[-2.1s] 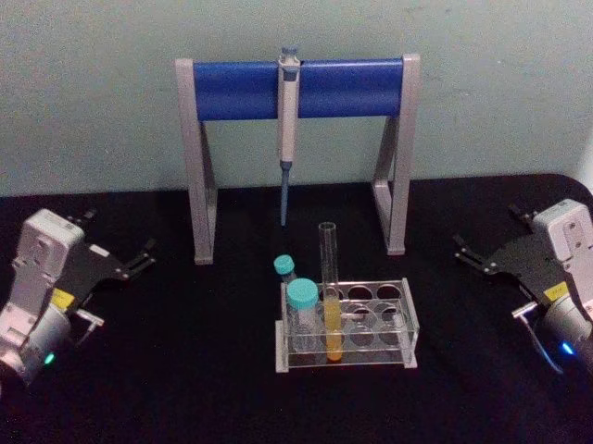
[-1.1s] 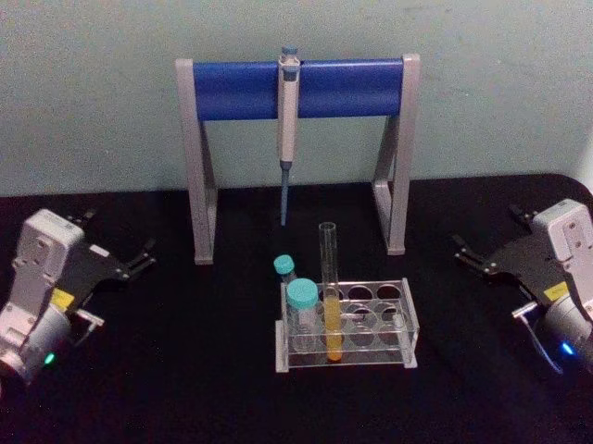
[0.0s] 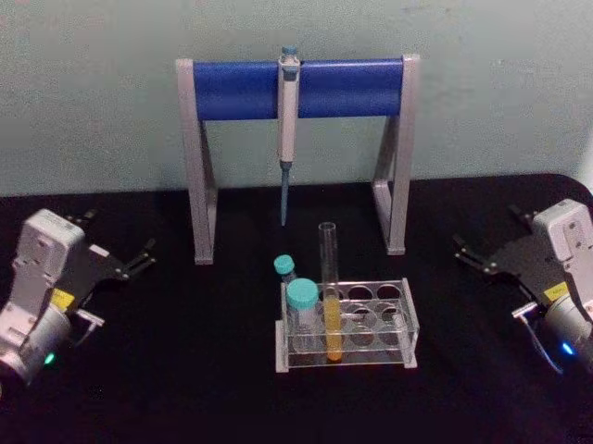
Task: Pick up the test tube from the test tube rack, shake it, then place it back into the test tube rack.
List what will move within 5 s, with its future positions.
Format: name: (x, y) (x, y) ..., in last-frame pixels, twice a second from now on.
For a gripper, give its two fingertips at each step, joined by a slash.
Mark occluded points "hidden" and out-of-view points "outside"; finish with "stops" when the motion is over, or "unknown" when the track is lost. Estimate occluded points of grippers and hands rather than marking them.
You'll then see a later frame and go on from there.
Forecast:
robot's right gripper: (460, 237)/(513, 208) (460, 237)/(513, 208) (460, 237)/(513, 208) (452, 242)/(505, 213) (417, 262)/(466, 231) (373, 292)/(416, 257) (344, 291)/(385, 256) (322, 278)/(361, 243) (311, 279)/(349, 244) (310, 280)/(348, 244) (314, 274)/(343, 248)

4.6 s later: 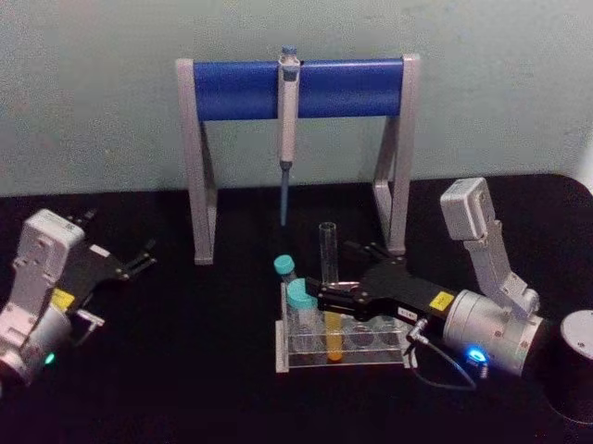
glass test tube with orange liquid: (331, 291) (331, 291) (331, 291) (331, 289) (334, 287) (339, 275) (345, 247) (352, 216) (361, 219) (385, 228) (354, 235)
robot's right gripper: (310, 280)/(348, 244) (316, 273)/(342, 249) (326, 266)/(335, 257) (326, 265)/(335, 257) (332, 263)/(341, 254) (339, 257)/(348, 247) (349, 221)/(358, 211) (355, 195)/(365, 186) (363, 191)/(374, 182) (387, 208)/(398, 199) (352, 213)/(361, 203)

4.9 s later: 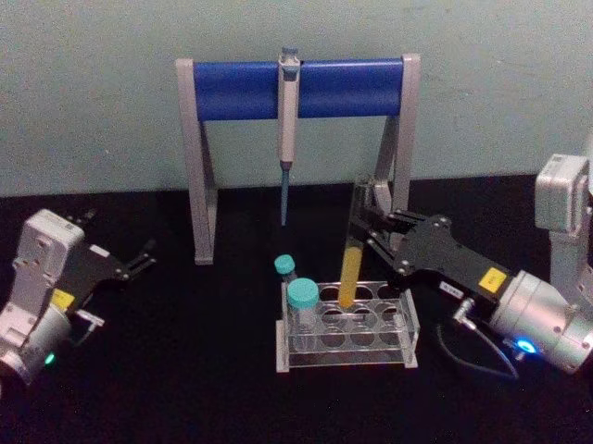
glass test tube with orange liquid: (355, 241) (351, 212) (362, 204) (382, 218) (383, 231) (373, 213) (368, 199) (382, 205) (390, 220) (360, 220) (346, 215)
robot's right gripper: (357, 218)/(367, 208) (354, 191)/(364, 182) (366, 184)/(376, 175) (395, 191)/(405, 183) (373, 223)/(383, 213) (354, 189)/(365, 180) (370, 178)/(380, 170) (384, 181)/(395, 173) (398, 208)/(408, 199) (361, 221)/(371, 211) (346, 182)/(357, 173)

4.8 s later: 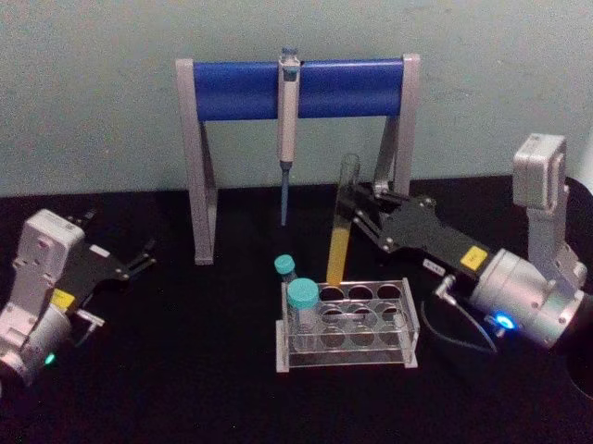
glass test tube with orange liquid: (342, 220) (352, 207) (361, 193) (363, 201) (362, 213) (357, 229) (349, 246) (343, 260) (340, 269) (338, 278) (336, 284)
robot's right gripper: (345, 197)/(355, 188) (357, 171)/(368, 163) (366, 169)/(377, 161) (367, 172)/(377, 164) (365, 188)/(376, 179) (359, 217)/(369, 207) (350, 233)/(359, 222) (346, 235)/(355, 226) (343, 247)/(352, 238) (338, 257)/(347, 248) (336, 265)/(345, 256)

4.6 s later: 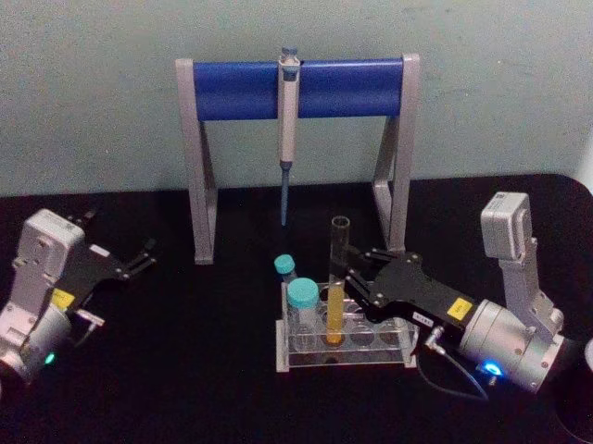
glass test tube with orange liquid: (337, 280) (336, 285) (335, 290) stops
robot's right gripper: (338, 258)/(347, 249) (336, 266)/(345, 257) (335, 271)/(344, 263) (335, 272)/(344, 264) (328, 277)/(348, 258) (320, 286)/(356, 251) (319, 287)/(358, 250) (335, 236)/(378, 197) (414, 183)/(470, 156) (447, 229)/(505, 214) (433, 272)/(488, 258)

